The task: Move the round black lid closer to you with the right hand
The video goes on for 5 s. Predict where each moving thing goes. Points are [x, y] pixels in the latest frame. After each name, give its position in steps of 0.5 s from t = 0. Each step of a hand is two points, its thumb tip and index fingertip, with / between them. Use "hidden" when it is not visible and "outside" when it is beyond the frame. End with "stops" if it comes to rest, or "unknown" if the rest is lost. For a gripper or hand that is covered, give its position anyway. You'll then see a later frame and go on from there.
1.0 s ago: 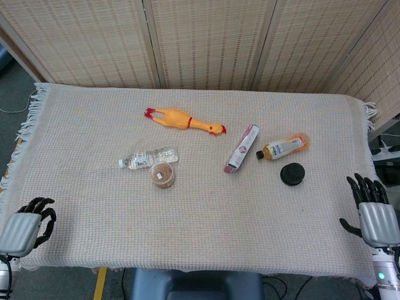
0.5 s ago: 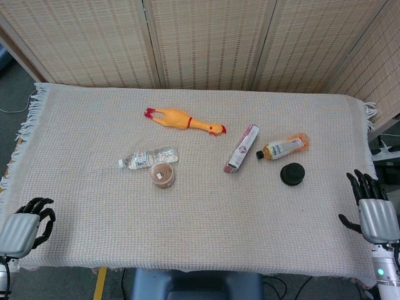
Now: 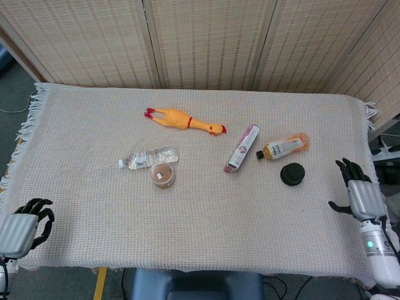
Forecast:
round black lid: [292, 174] [292, 174] [292, 174] [292, 174] [291, 174] [291, 175] [283, 173] [276, 173] [296, 182] [266, 171] [295, 176]
round black dice tray: [292, 175] [292, 175] [292, 175] [292, 175] [291, 175] [291, 175] [283, 174] [276, 174] [295, 182] [264, 173] [294, 177]
right robot hand: [329, 202]/[336, 161] [308, 186]/[312, 149] [291, 189]/[293, 154] [286, 187]/[287, 156] [285, 187]/[285, 159] [286, 187]/[286, 162] [281, 186]/[278, 161] [274, 186]/[271, 160] [294, 194]/[291, 169] [263, 184]/[261, 157] [292, 189]/[289, 163]

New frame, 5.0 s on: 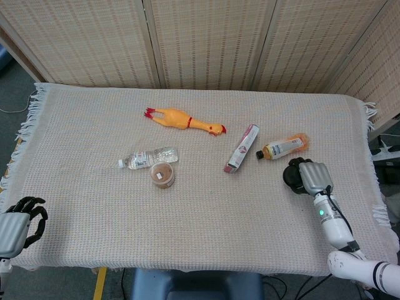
round black lid: [295, 176] [285, 184] [275, 193] [279, 195] [285, 197] [287, 197] [288, 197] [288, 197] [288, 194] [293, 193] [317, 209]
round black dice tray: [294, 177] [284, 184] [274, 193] [278, 194] [284, 196] [287, 197] [288, 196] stops
right robot hand: [292, 189]/[289, 163] [283, 196]/[279, 171] [275, 205]/[269, 181] [278, 206]/[272, 182] [283, 209]/[277, 185] [286, 210]/[278, 184] [288, 209]/[278, 174] [290, 209]/[282, 178] [289, 204]/[286, 181] [294, 204]/[291, 181] [318, 221]/[313, 196]

